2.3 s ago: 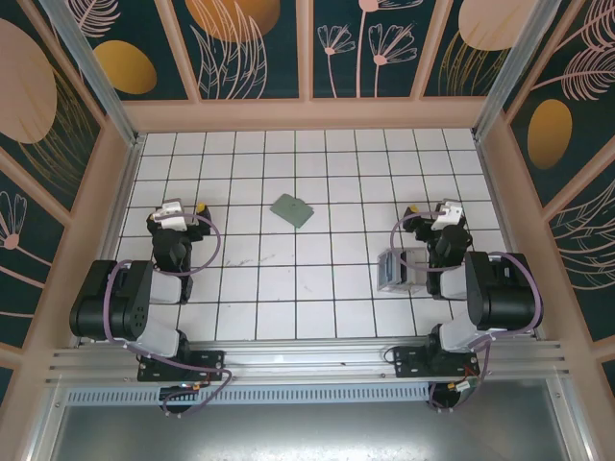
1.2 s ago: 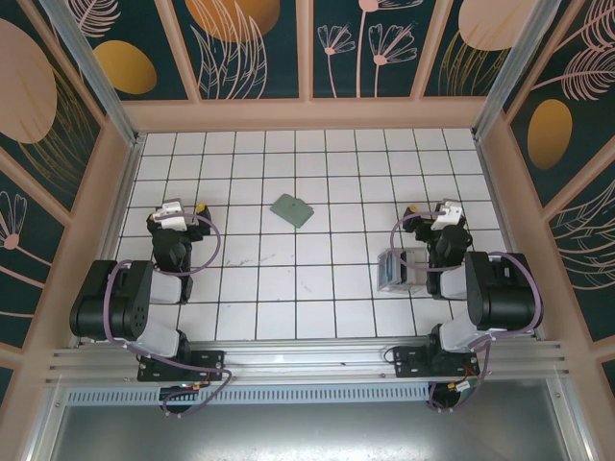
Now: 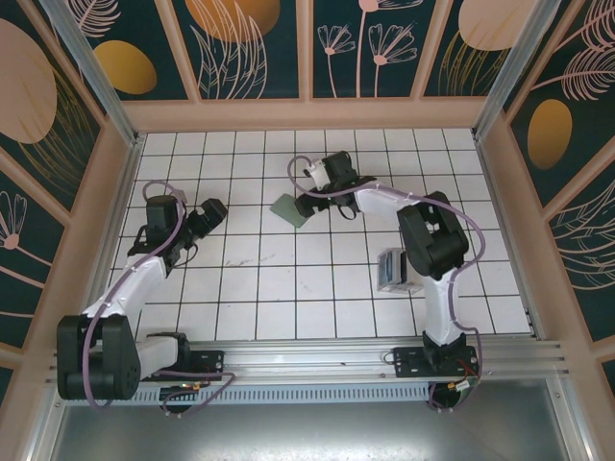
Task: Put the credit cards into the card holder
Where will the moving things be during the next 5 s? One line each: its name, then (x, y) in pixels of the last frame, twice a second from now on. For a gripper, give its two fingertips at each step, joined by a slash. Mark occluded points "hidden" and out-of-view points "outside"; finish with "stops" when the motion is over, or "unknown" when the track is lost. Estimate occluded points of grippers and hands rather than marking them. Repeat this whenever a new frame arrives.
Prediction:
green card holder wallet: (291, 210) (286, 215) (279, 221) (279, 221) (280, 221) (281, 219) (281, 214) (284, 218) (290, 226) (286, 228) (282, 228)
robot's left gripper: (200, 227)/(221, 208) (222, 232)/(236, 216) (249, 240)/(259, 231) (256, 225)/(268, 217) (269, 222)/(271, 221) (269, 220)/(270, 219) (270, 211)/(270, 211) (270, 213)/(271, 213) (267, 228)/(278, 218) (269, 227)/(282, 217) (271, 228)/(283, 219)
robot's right gripper: (301, 204)/(324, 190) (288, 217)/(300, 212) (285, 231)/(295, 231) (288, 222)/(297, 224) (288, 220)/(294, 222) (291, 212)/(301, 213) (274, 206)/(285, 205) (285, 211)/(285, 211) (306, 214)/(306, 214) (295, 211)/(295, 212) (290, 211)/(291, 211)

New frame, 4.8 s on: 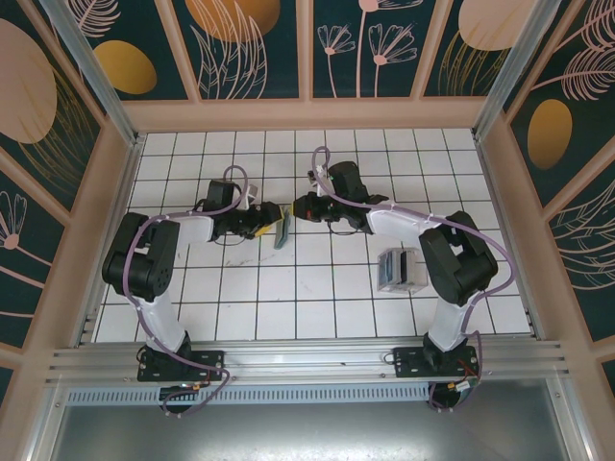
robot's left gripper: (270, 226)/(283, 217) (274, 223)/(279, 219) (271, 225)/(273, 224) (272, 229)/(273, 228) (272, 229)/(273, 229) (271, 231)/(279, 224) stops
robot's right gripper: (291, 210)/(291, 210) (295, 209)/(295, 210) (314, 209)/(322, 211) (306, 224)/(316, 228) (306, 226)/(308, 227) (296, 231)/(297, 231) (286, 233)/(287, 233) stops

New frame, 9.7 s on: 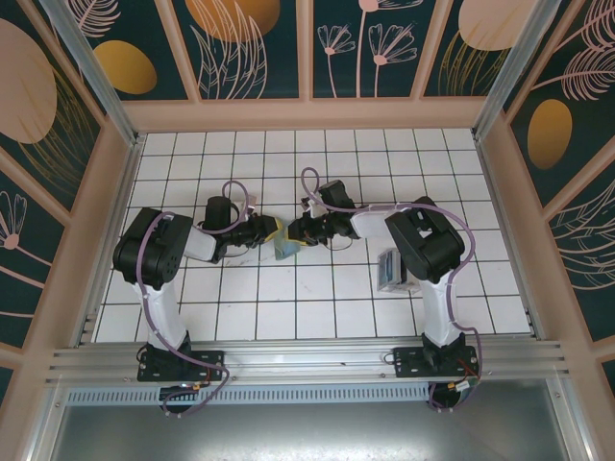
robot's right gripper: (286, 238)/(289, 239) (284, 237)/(292, 241) (279, 233)/(290, 238) (281, 237)/(288, 240) (284, 239)/(287, 240) (284, 239)/(286, 240) (281, 238)/(287, 239) (282, 236)/(287, 238) (284, 235)/(287, 236) (290, 231)/(291, 231) (297, 226)/(299, 226)

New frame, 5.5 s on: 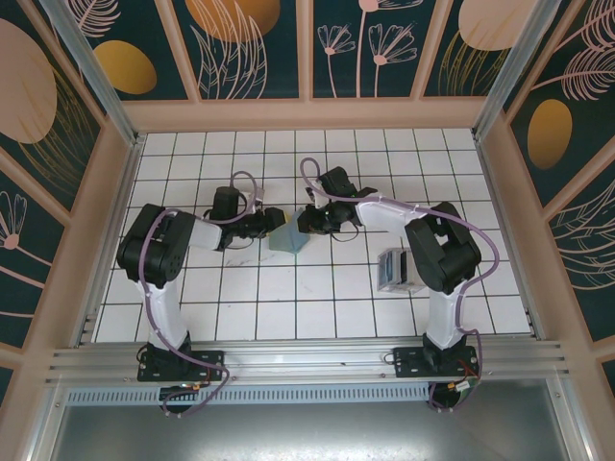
gold credit card with black stripe: (405, 266) (405, 266) (405, 266) (405, 266) (405, 266) (401, 265) (392, 262) (391, 260) (393, 249) (375, 235) (320, 230)
clear plastic box of cards: (402, 270) (402, 270) (402, 270) (402, 270) (402, 270) (399, 270) (388, 268) (382, 266) stops
robot's right gripper: (300, 229)/(303, 229) (328, 217)/(345, 218) (381, 225)/(414, 234) (388, 250)/(414, 260) (393, 250)/(421, 263) (390, 257)/(410, 268) (389, 254)/(399, 260) (392, 256)/(393, 257) (399, 256)/(400, 256) (391, 221)/(392, 221) (323, 222)/(323, 222)

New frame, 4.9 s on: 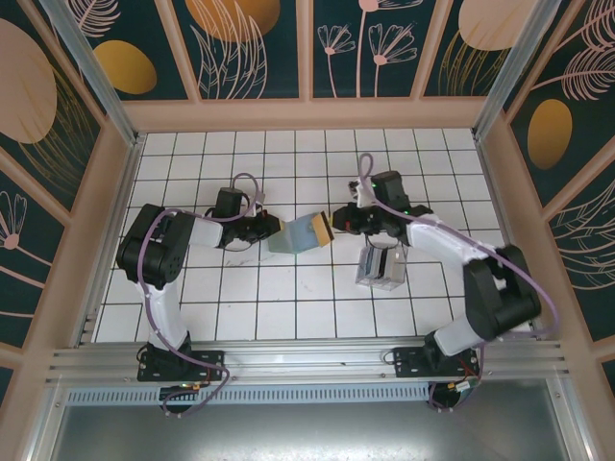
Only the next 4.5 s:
gold credit card with black stripe: (322, 230) (313, 232) (305, 234) (300, 235) (296, 239) (293, 239) (290, 236) (286, 238) (281, 241) (277, 243)
robot's left gripper: (281, 228)/(282, 227) (281, 228)/(282, 227) (280, 228)/(281, 227) (268, 230)/(274, 226) (261, 236)/(262, 236) stops
robot's right gripper: (330, 222)/(331, 222) (310, 223)/(311, 223) (309, 226)/(309, 226) (306, 229)/(306, 229) (304, 232)/(304, 232) (299, 233)/(300, 233) (297, 229)/(297, 229) (292, 231)/(292, 232) (287, 236)/(287, 236) (285, 240)/(286, 240)

